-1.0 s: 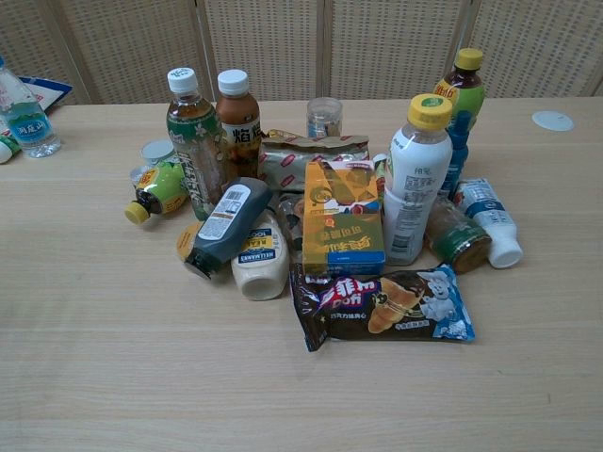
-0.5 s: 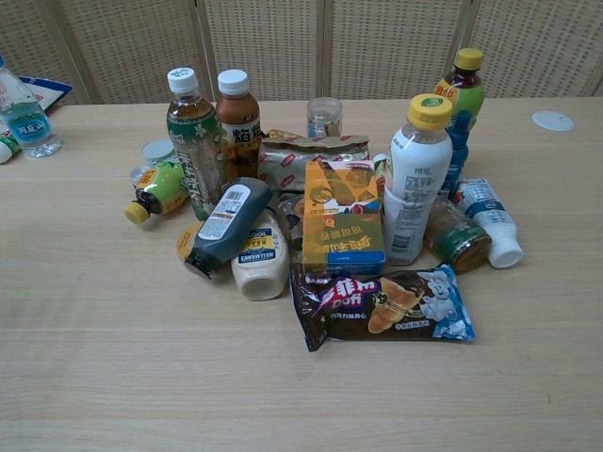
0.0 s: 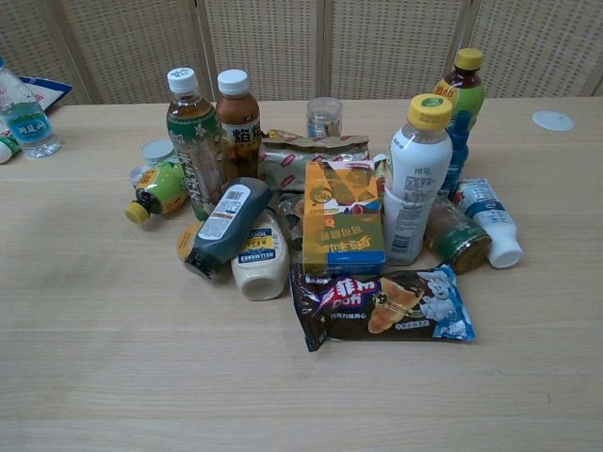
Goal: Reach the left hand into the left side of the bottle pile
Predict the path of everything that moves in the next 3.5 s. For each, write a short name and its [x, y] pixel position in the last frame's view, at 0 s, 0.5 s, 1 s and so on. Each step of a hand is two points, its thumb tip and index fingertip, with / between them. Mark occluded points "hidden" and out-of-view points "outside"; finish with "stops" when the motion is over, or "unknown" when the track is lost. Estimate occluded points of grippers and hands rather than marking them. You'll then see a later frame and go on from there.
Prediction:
green-labeled tea bottle with white cap: [198, 148] [198, 148] [198, 148] [198, 148] [201, 153] [154, 97] [124, 25] [116, 6]
dark blue-gray squeeze bottle: [229, 225] [229, 225] [229, 225] [229, 225] [228, 232] [223, 238] [199, 257] [199, 257]
left robot hand: outside [128, 158]/[89, 73] [185, 163]/[147, 86] [224, 168]/[186, 95] [236, 159]/[206, 108] [192, 97]/[154, 47] [159, 18]/[119, 0] outside

